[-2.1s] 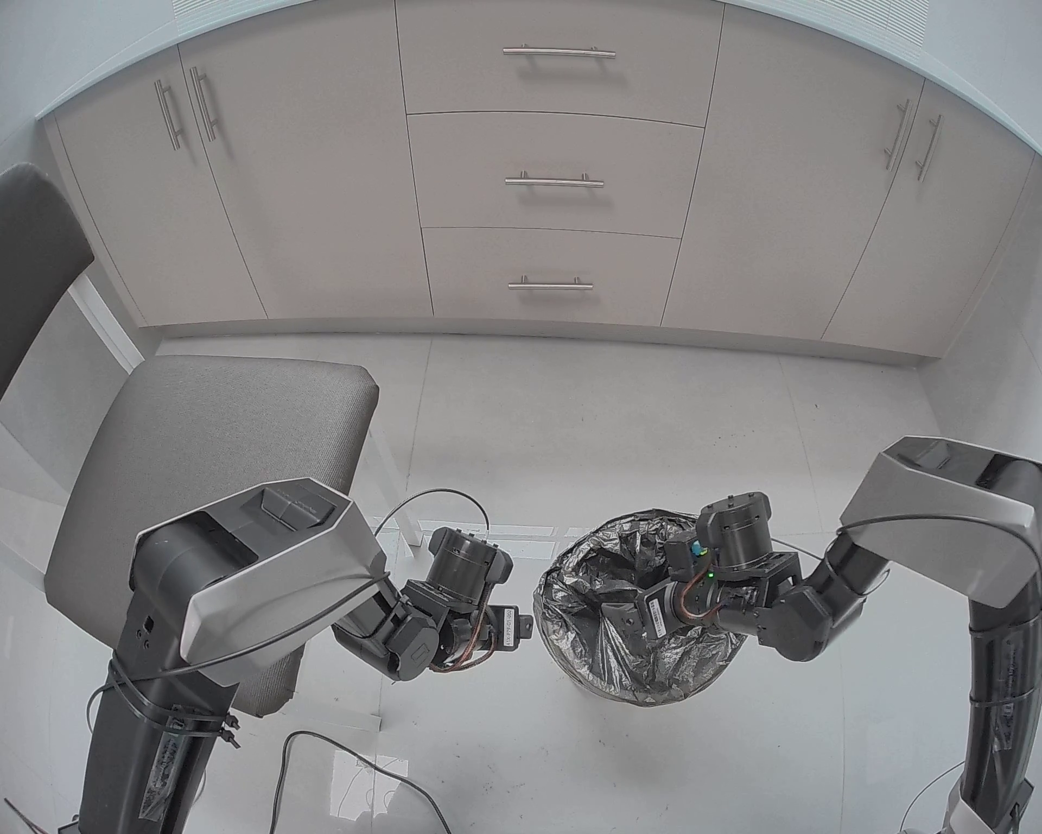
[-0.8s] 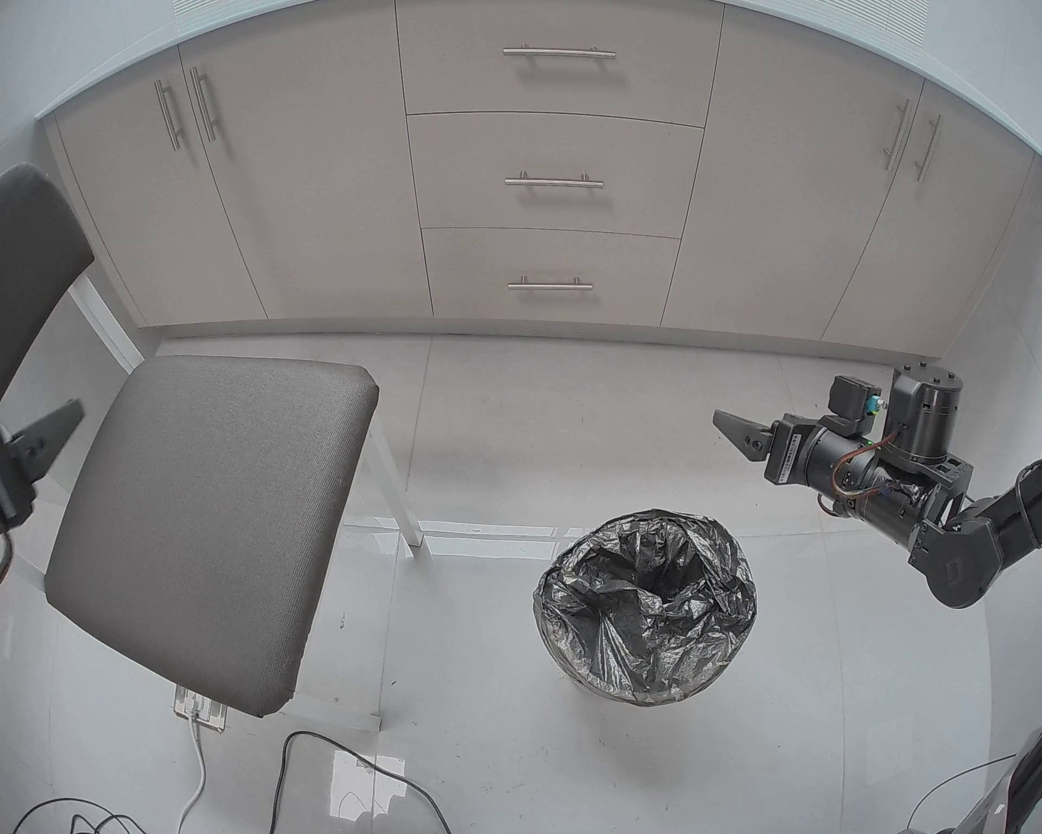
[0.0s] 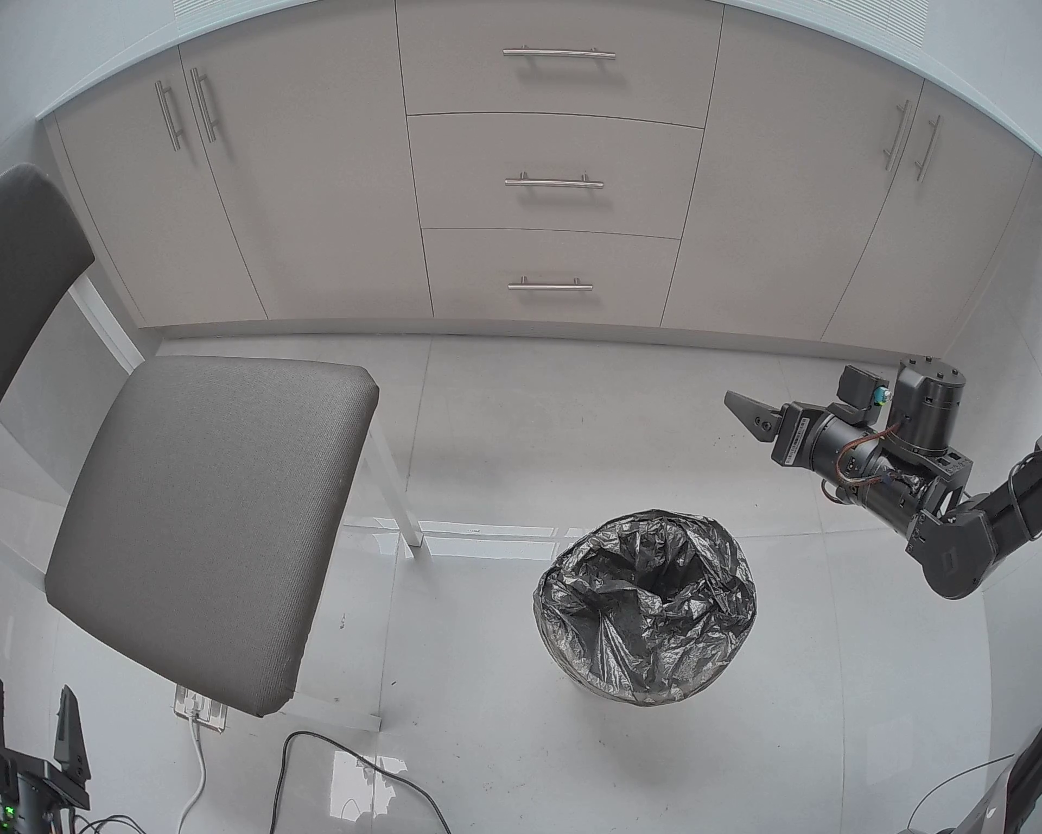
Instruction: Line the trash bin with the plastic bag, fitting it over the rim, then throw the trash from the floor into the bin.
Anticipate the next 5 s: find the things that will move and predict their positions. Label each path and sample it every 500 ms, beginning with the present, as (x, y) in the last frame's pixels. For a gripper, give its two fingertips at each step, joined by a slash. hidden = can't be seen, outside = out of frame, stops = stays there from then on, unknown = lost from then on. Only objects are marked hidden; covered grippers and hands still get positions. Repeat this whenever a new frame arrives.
robot's left gripper: (0, 682)/(67, 691) (57, 703)/(136, 748) (53, 703)/(130, 748) stops
robot's right gripper: (732, 397)/(796, 407) (723, 415)/(787, 422) (723, 374)/(787, 383) (732, 379)/(791, 385) (721, 579)/(774, 568) (712, 629)/(763, 614) (705, 644)/(756, 629) (693, 648)/(745, 633) (695, 666)/(746, 647) (706, 661)/(737, 650) (717, 657)/(729, 653)

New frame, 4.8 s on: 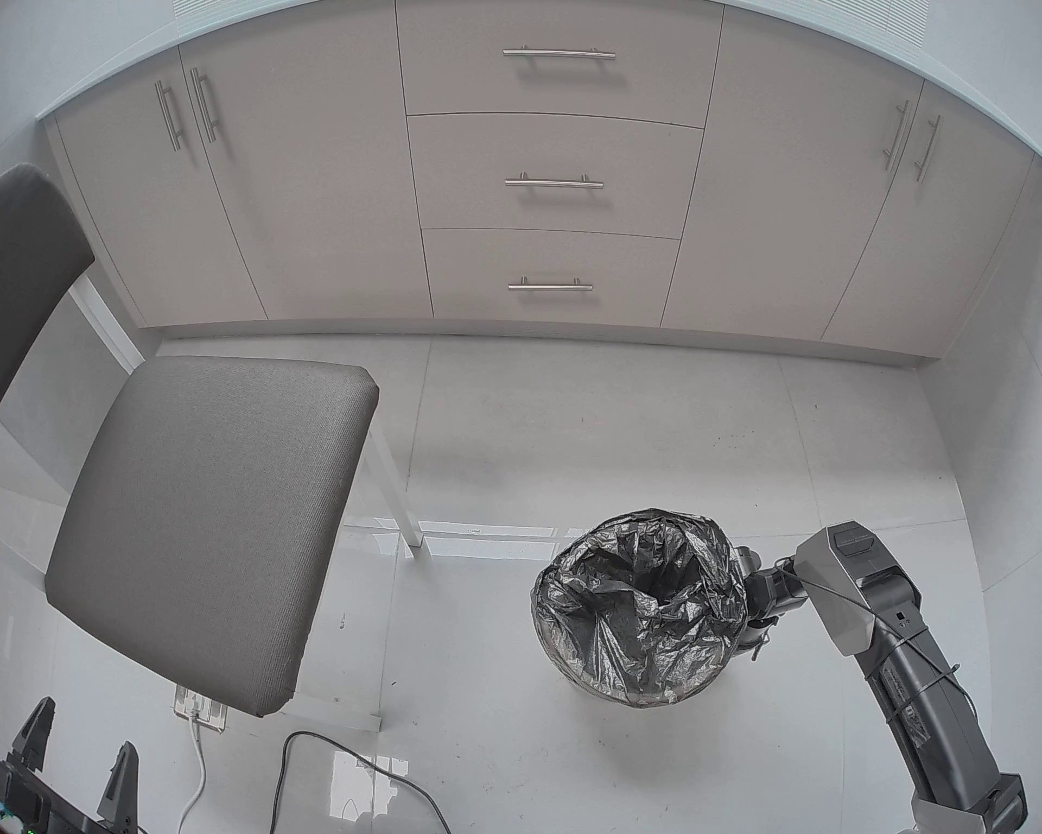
crumpled white paper: hidden (749, 683) (779, 608) (780, 492) (722, 508) (652, 559) (645, 591) (635, 609) (630, 617) stops
robot's right gripper: (716, 657)/(728, 653) (742, 679)/(754, 676) (779, 622)/(792, 619) (783, 488)/(799, 485) (721, 519)/(741, 507) (622, 561)/(641, 550) (629, 604)/(645, 593) (623, 620)/(638, 609) (611, 626)/(651, 599) (601, 631)/(663, 590) (590, 611)/(654, 568)

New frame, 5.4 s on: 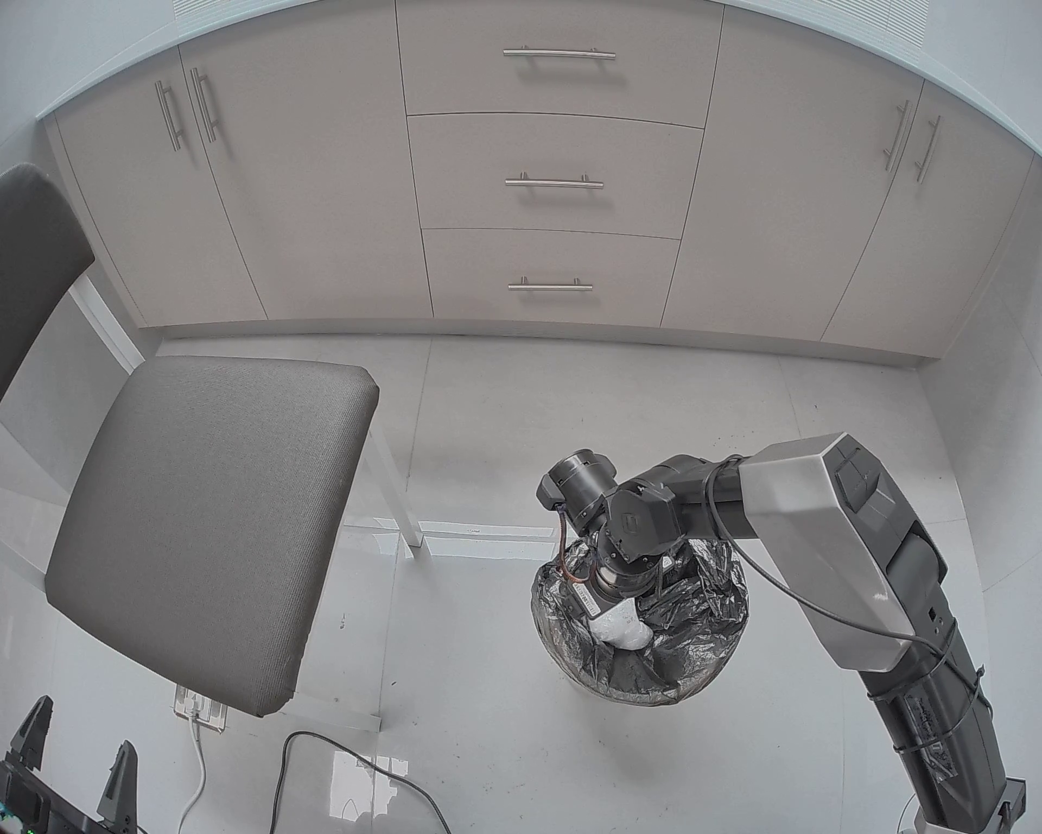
crumpled white paper: (622, 622) (624, 625) (625, 628) (628, 632) (635, 638) (642, 645) (646, 648) (637, 638) (629, 628) stops
robot's right gripper: (587, 608)/(651, 565) (616, 591)/(620, 588) (612, 600)/(615, 598) (609, 606)/(612, 605) (627, 610)/(630, 609) (644, 619)/(647, 617) (648, 627)/(650, 625) (647, 609)/(650, 608) (650, 560)/(653, 558) (863, 420)/(867, 416) outside

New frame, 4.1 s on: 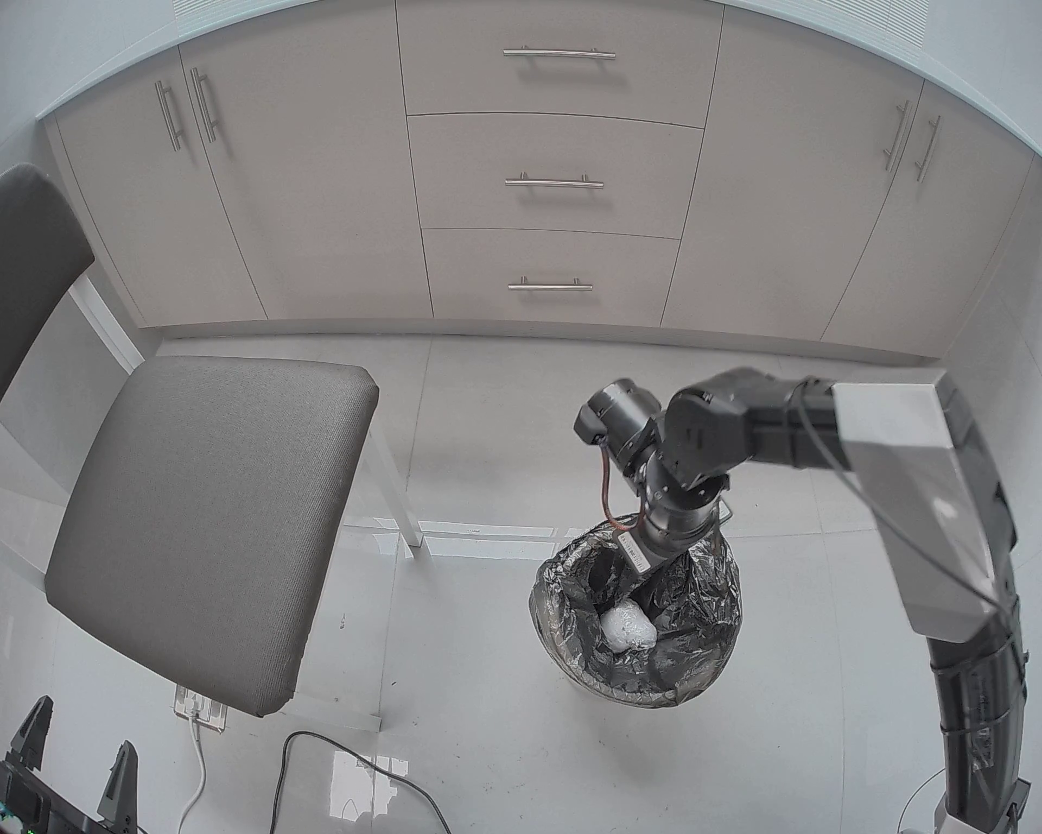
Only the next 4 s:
robot's right gripper: (669, 548)/(672, 546) (946, 390)/(949, 386) outside outside outside outside outside (1007, 686)/(1009, 685) (1003, 689)/(1005, 688)

